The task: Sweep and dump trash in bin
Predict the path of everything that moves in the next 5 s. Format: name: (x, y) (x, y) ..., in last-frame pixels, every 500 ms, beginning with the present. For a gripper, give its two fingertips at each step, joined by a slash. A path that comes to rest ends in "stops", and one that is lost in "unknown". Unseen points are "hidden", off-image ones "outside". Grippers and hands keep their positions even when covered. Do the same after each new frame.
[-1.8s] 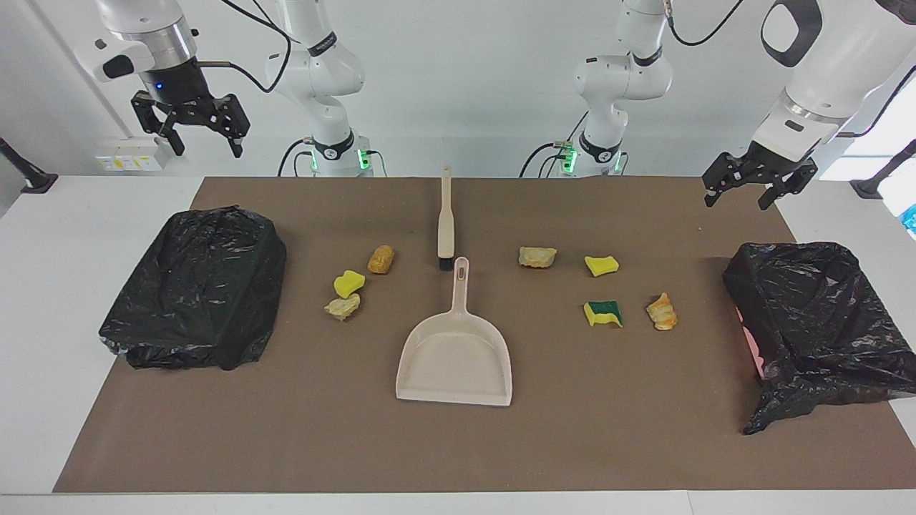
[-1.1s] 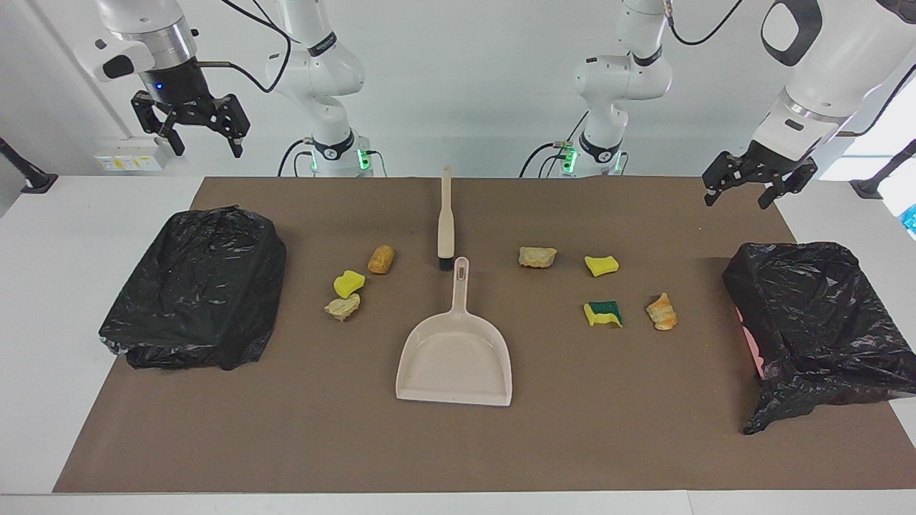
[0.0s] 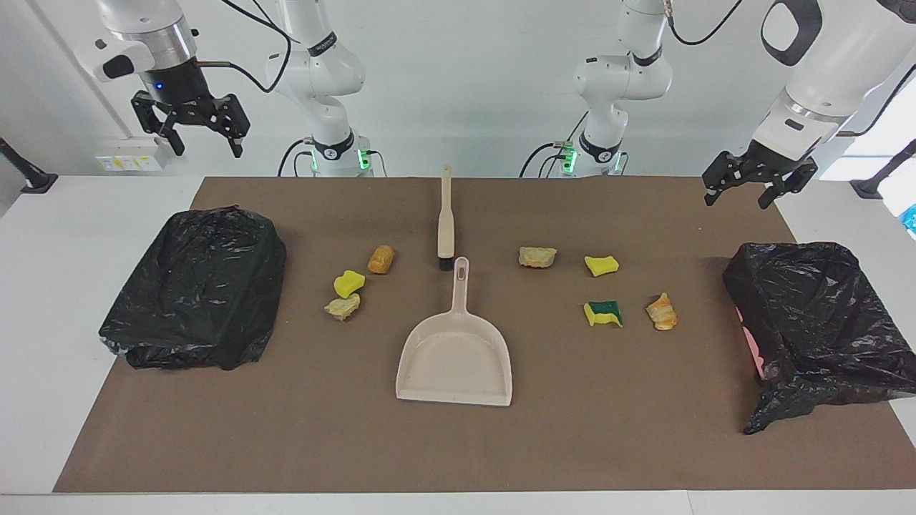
robot's left gripper: (712, 202)/(762, 205) (711, 202)/(761, 205) (688, 203)/(738, 205) (674, 202)/(723, 205) (617, 219)/(663, 222) (563, 219)/(606, 224) (508, 198)/(548, 203) (448, 197)/(484, 201) (427, 195)/(461, 199) (430, 201)/(456, 202) (442, 204)/(451, 204)
robot's right gripper: (183, 152)/(236, 154) (183, 152)/(236, 154) (183, 152)/(236, 154) (183, 152)/(236, 154) (183, 152)/(236, 154) (183, 152)/(236, 154) (191, 151)/(244, 152) (261, 196)/(311, 192) (311, 249)/(357, 245) (322, 260)/(367, 256) (322, 260)/(366, 257)

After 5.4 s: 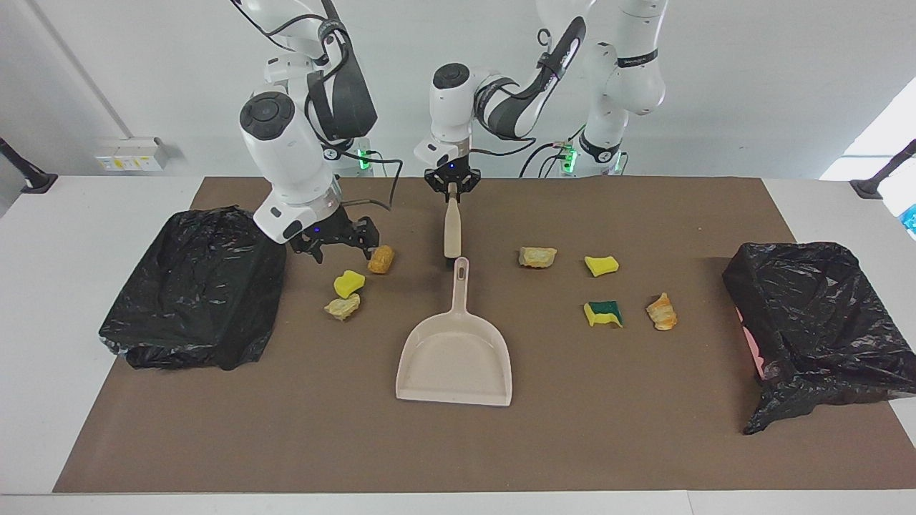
beige hand brush: (452, 222) (515, 233) (526, 240) (608, 278) (675, 294) (679, 300) (634, 297) (573, 289) (563, 286) (545, 280) (530, 273)
beige dustpan: (455, 348) (455, 348) (455, 348) (455, 348) (458, 347) (468, 346) (470, 334) (447, 299) (444, 281) (453, 278) (456, 278)
green and yellow sponge: (603, 313) (603, 313) (603, 313) (603, 313) (603, 313) (603, 313) (581, 310) (528, 301) (519, 298) (497, 290) (480, 290)
orange croissant piece: (661, 312) (661, 312) (661, 312) (661, 312) (661, 312) (654, 312) (615, 308) (555, 298) (546, 295) (525, 289) (499, 279)
robot's left gripper: (460, 185)/(469, 185) (506, 206)/(516, 205) (559, 237)/(570, 236) (636, 263)/(646, 262) (687, 270)/(696, 268) (653, 277)/(663, 276) (591, 270)/(601, 270) (561, 262)/(570, 262) (552, 260)/(562, 260) (515, 245)/(525, 246) (483, 232)/(493, 232)
robot's right gripper: (323, 258)/(368, 256) (357, 258)/(401, 256) (402, 276)/(444, 276) (435, 281)/(475, 279) (439, 289)/(469, 288) (453, 289)/(466, 287) (421, 286)/(433, 279) (386, 270)/(393, 259) (386, 263)/(391, 252) (402, 263)/(406, 251) (402, 263)/(406, 252)

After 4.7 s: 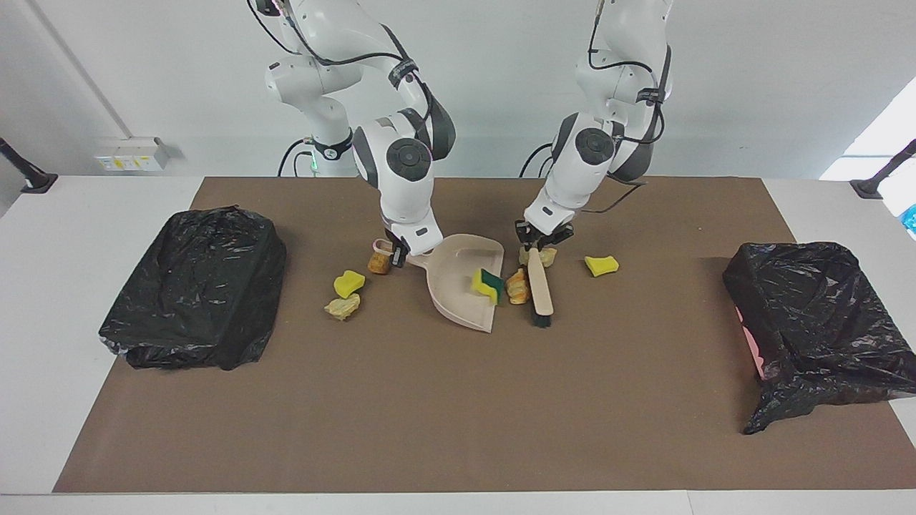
beige hand brush: (538, 278) (526, 271) (527, 263) (570, 248) (598, 236) (568, 241) (517, 244) (509, 249) (549, 263) (567, 270) (547, 263)
beige dustpan: (455, 278) (456, 278) (459, 281) (468, 283) (470, 272) (471, 272) (471, 272) (471, 272) (468, 274) (434, 286) (346, 298)
green and yellow sponge: (488, 286) (476, 292) (470, 298) (480, 300) (481, 289) (482, 289) (480, 291) (482, 294) (487, 296) (447, 314) (351, 329)
orange croissant piece: (517, 286) (489, 275) (470, 268) (479, 270) (481, 260) (482, 260) (473, 265) (462, 272) (459, 275) (421, 285) (333, 294)
tan bread piece: (537, 257) (538, 257) (539, 256) (540, 250) (542, 249) (536, 250) (494, 253) (468, 254) (467, 257) (433, 266) (351, 274)
yellow sponge piece: (601, 265) (601, 265) (601, 265) (601, 262) (595, 256) (565, 265) (510, 269) (485, 268) (489, 272) (453, 286) (366, 300)
robot's left gripper: (497, 236)/(506, 237) (493, 240)/(503, 240) (532, 237)/(541, 232) (569, 219)/(576, 212) (579, 217)/(586, 212) (546, 224)/(554, 221) (497, 224)/(506, 223) (487, 223)/(496, 223) (532, 240)/(541, 238) (552, 248)/(562, 246) (535, 246)/(544, 244)
robot's right gripper: (402, 263)/(405, 251) (403, 264)/(406, 252) (412, 276)/(415, 265) (419, 267)/(421, 255) (418, 262)/(420, 251) (418, 262)/(421, 250) (417, 261)/(420, 250) (417, 261)/(419, 250) (414, 262)/(417, 251) (375, 265)/(381, 254) (285, 264)/(296, 253)

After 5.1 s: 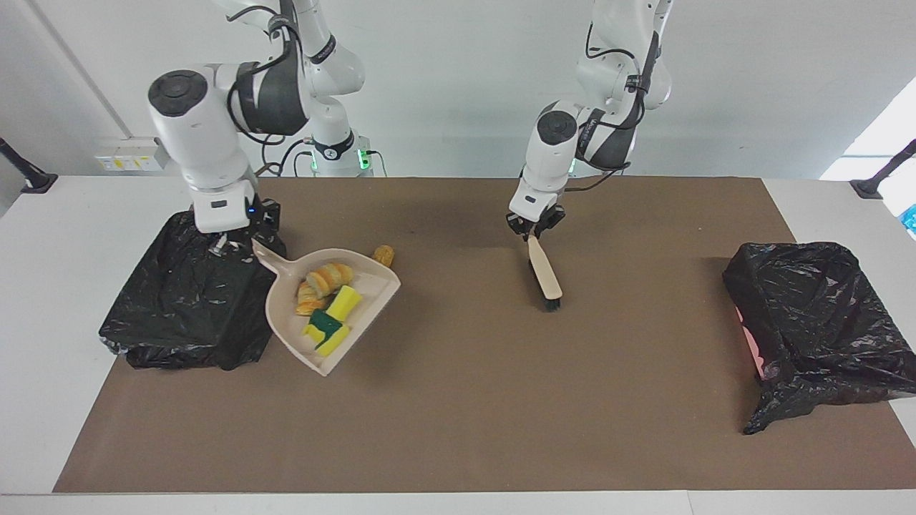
beige hand brush: (541, 260) (517, 240) (505, 230) stops
beige dustpan: (323, 300) (219, 271) (164, 256) (155, 250) (149, 224) (184, 191) (282, 203) (360, 260) (449, 335) (473, 365) (476, 369)
green and yellow sponge: (326, 332) (225, 301) (187, 287) (202, 289) (211, 287) (219, 282) stops
orange croissant piece: (311, 296) (207, 268) (164, 256) (186, 258) (204, 258) (199, 261) stops
tan bread piece: (331, 276) (228, 250) (199, 246) (222, 258) stops
yellow sponge piece: (343, 303) (244, 274) (215, 265) (238, 262) (242, 253) stops
robot's left gripper: (525, 241)/(535, 239) (498, 216)/(507, 215) (489, 211)/(506, 209) (530, 233)/(565, 230) (607, 238)/(646, 237) (667, 227)/(710, 228) (694, 207)/(742, 209) (701, 206)/(750, 210) stops
robot's right gripper: (257, 263)/(268, 253) (134, 242)/(147, 231) (76, 224)/(86, 212) (75, 230)/(80, 216) (71, 206)/(75, 191) (90, 144)/(96, 130) (220, 152)/(232, 142) (328, 190)/(344, 187) (440, 275)/(455, 274) (466, 305)/(480, 305) (462, 309)/(476, 308)

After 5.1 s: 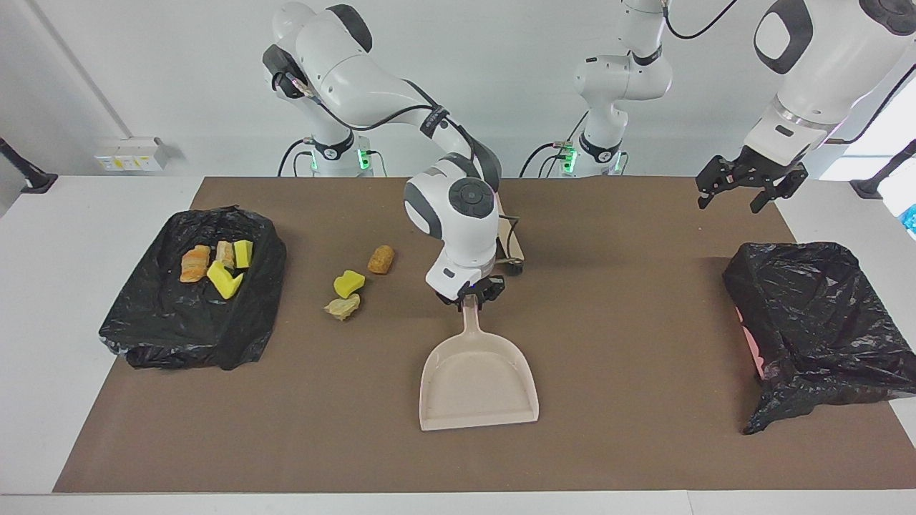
beige hand brush: (505, 230) (505, 230) (505, 230) (505, 230) (506, 230) (502, 228) (466, 226) (368, 236) (299, 266) (334, 274) (347, 267)
yellow sponge piece: (348, 283) (348, 283) (348, 283) (348, 283) (348, 283) (348, 283) (348, 283) (348, 283) (348, 283) (358, 281) (375, 278)
pale yellow food scrap: (342, 306) (342, 306) (342, 306) (342, 306) (342, 306) (342, 306) (342, 306) (342, 306) (342, 306) (358, 303) (382, 298)
robot's left gripper: (705, 205)/(754, 209) (705, 205)/(754, 209) (705, 205)/(754, 209) (705, 205)/(754, 209) (705, 205)/(754, 209) (705, 205)/(754, 209) (639, 211)/(689, 218) (552, 243)/(599, 248) (488, 294)/(531, 294) (463, 300)/(505, 299) (452, 305)/(489, 303)
robot's right gripper: (460, 309)/(478, 308) (424, 288)/(467, 284) (460, 204)/(500, 197) (472, 196)/(506, 188) (477, 198)/(506, 191) (488, 198)/(497, 196) (461, 186)/(471, 186) (370, 195)/(381, 197) (297, 223)/(308, 224) (325, 233)/(336, 233) (343, 227)/(354, 227)

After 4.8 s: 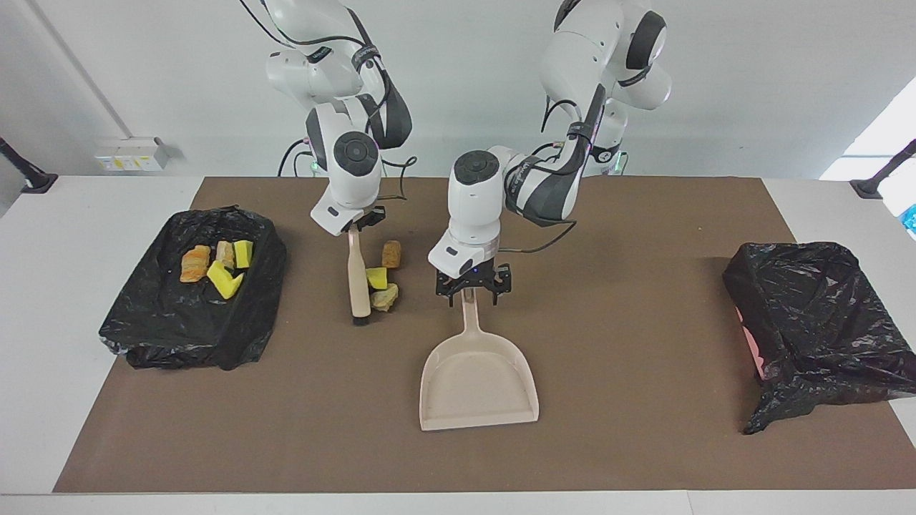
beige hand brush: (358, 272) (327, 259) (328, 247) (331, 246) (335, 246) (340, 246) (344, 248) (355, 251) (391, 249) (429, 239) (411, 245)
beige dustpan: (477, 369) (475, 368) (475, 368) (475, 370) (475, 372) (498, 353) (506, 306) (500, 279) (487, 273) (479, 274) (476, 275)
yellow sponge piece: (375, 278) (375, 278) (375, 278) (375, 278) (375, 278) (375, 278) (375, 278) (378, 278) (412, 278) (450, 280) (461, 283)
brown nugget: (391, 255) (391, 255) (391, 255) (391, 255) (391, 255) (391, 255) (391, 255) (391, 255) (410, 250) (428, 248) (427, 252)
pale yellow food scrap: (382, 298) (382, 298) (382, 298) (382, 298) (382, 298) (382, 298) (382, 298) (384, 298) (397, 300) (407, 299) (408, 298)
robot's left gripper: (452, 305)/(493, 303) (464, 310)/(478, 310) (465, 310)/(478, 311) (461, 310)/(486, 310) (469, 310)/(483, 311) (531, 291)/(544, 297) (556, 264)/(562, 274) (552, 245)/(556, 255) (536, 245)/(540, 255) (529, 250)/(533, 259) (526, 253)/(529, 262)
robot's right gripper: (347, 229)/(358, 229) (326, 213)/(337, 214) (325, 201)/(336, 203) (333, 201)/(344, 203) (333, 201)/(344, 203) (339, 205)/(349, 206) (343, 205)/(353, 206) (351, 207)/(361, 208) (379, 213)/(388, 212) (436, 202)/(446, 201) (410, 195)/(420, 195)

